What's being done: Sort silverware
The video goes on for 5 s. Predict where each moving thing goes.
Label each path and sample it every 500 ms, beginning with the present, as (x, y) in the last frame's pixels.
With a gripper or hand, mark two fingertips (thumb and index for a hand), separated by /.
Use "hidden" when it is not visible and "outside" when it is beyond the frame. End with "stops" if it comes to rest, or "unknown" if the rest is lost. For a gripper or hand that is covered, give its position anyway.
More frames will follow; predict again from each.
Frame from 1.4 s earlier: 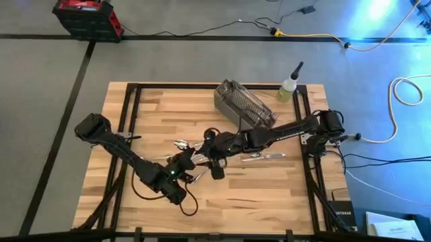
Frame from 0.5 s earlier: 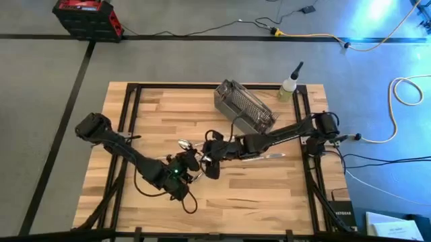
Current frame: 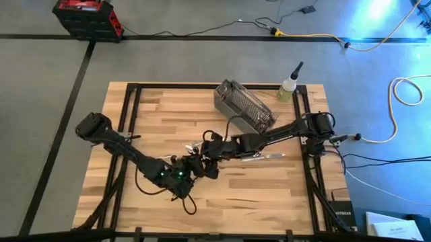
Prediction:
silver spoon: (199, 155) (199, 154) (200, 154) (202, 152) (205, 142) (207, 114) (218, 93) (223, 79) (229, 76) (228, 82) (228, 89)
left gripper: (198, 153)/(200, 155) (199, 153)/(201, 155) (200, 152)/(202, 155) (200, 149)/(202, 152) (193, 142)/(196, 145) (178, 134)/(183, 141) (164, 133)/(173, 141) (164, 135)/(172, 143) (165, 137)/(172, 145) stops
right gripper: (201, 153)/(201, 160) (202, 154)/(202, 159) (203, 154)/(203, 158) (204, 153)/(205, 155) (206, 142)/(206, 144) (208, 115)/(209, 118) (218, 94)/(220, 95) (222, 80)/(224, 81) (227, 76)/(230, 75) (225, 81)/(230, 79) (224, 86)/(231, 83)

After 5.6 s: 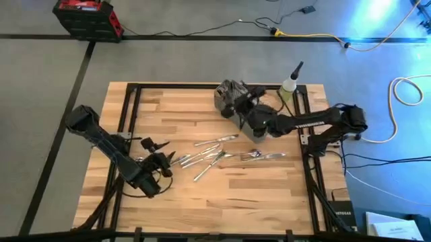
silver spoon: (154, 158) (154, 158) (154, 158) (155, 158) (165, 151) (188, 121) (208, 80) (218, 66) (224, 68) (223, 74) (225, 86)
left gripper: (170, 142)/(176, 151) (164, 151)/(167, 163) (156, 154)/(158, 164) (155, 157)/(157, 160) (165, 150)/(166, 153) (187, 121)/(188, 124) (211, 84)/(213, 86) (218, 69)/(221, 70) (223, 69)/(225, 71) (221, 74)/(224, 76) (223, 81)/(228, 84)
right gripper: (228, 98)/(237, 91) (221, 130)/(228, 126) (218, 138)/(224, 125) (217, 142)/(222, 128) (213, 155)/(214, 140) (224, 161)/(224, 146) (235, 161)/(236, 148) (237, 160)/(237, 149) stops
hand on the left: outside outside outside outside outside outside outside outside (210, 238)/(199, 233) (219, 233)/(204, 228) (221, 240)/(207, 236)

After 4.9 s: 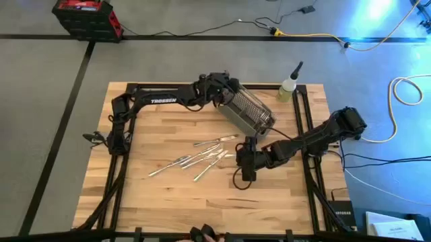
left gripper: (223, 82)/(228, 85) (221, 77)/(230, 83) (196, 97)/(201, 108) (175, 142)/(175, 152) (165, 161)/(163, 166) (162, 169)/(162, 172) stops
right gripper: (238, 161)/(239, 150) (238, 161)/(239, 150) (234, 166)/(235, 152) (225, 170)/(226, 155) (206, 165)/(208, 153) (189, 162)/(190, 156) (182, 161)/(183, 157) (181, 160)/(182, 156) (181, 160)/(181, 156) (183, 160)/(183, 156) (185, 159)/(185, 155)

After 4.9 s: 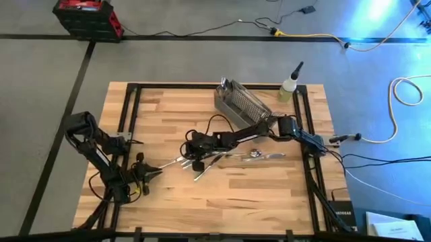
silver table knife: (170, 164) (172, 164) (173, 163) (177, 162) (179, 161) (179, 161) (177, 159) stops
left gripper: (162, 169)/(163, 172) (162, 167)/(162, 171) (162, 166)/(162, 170) (162, 164)/(165, 172) (166, 160)/(170, 171) (168, 159)/(170, 167) stops

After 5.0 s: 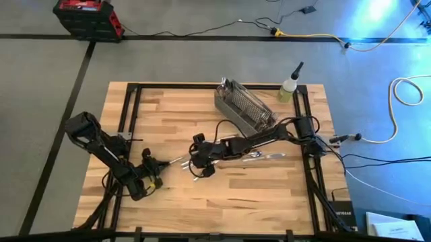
left gripper: (169, 161)/(170, 164) (169, 161)/(170, 164) (168, 162)/(170, 165) (168, 162)/(170, 165) (168, 162)/(170, 165) (168, 161)/(170, 164) (168, 161)/(170, 164) (171, 160)/(174, 167) (170, 155)/(176, 165) stops
right gripper: (190, 163)/(188, 153) (188, 161)/(186, 153) stops

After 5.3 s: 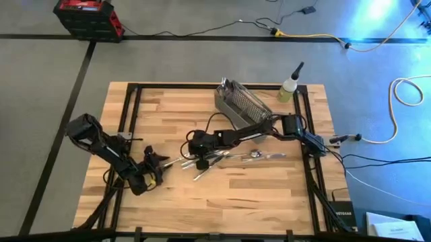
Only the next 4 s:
right gripper: (188, 157)/(187, 154) (187, 159)/(186, 154) (185, 161)/(183, 154) (184, 165)/(181, 156) (180, 166)/(177, 157) (176, 165)/(174, 159) (177, 164)/(175, 159) (179, 164)/(178, 160) (183, 163)/(181, 159)

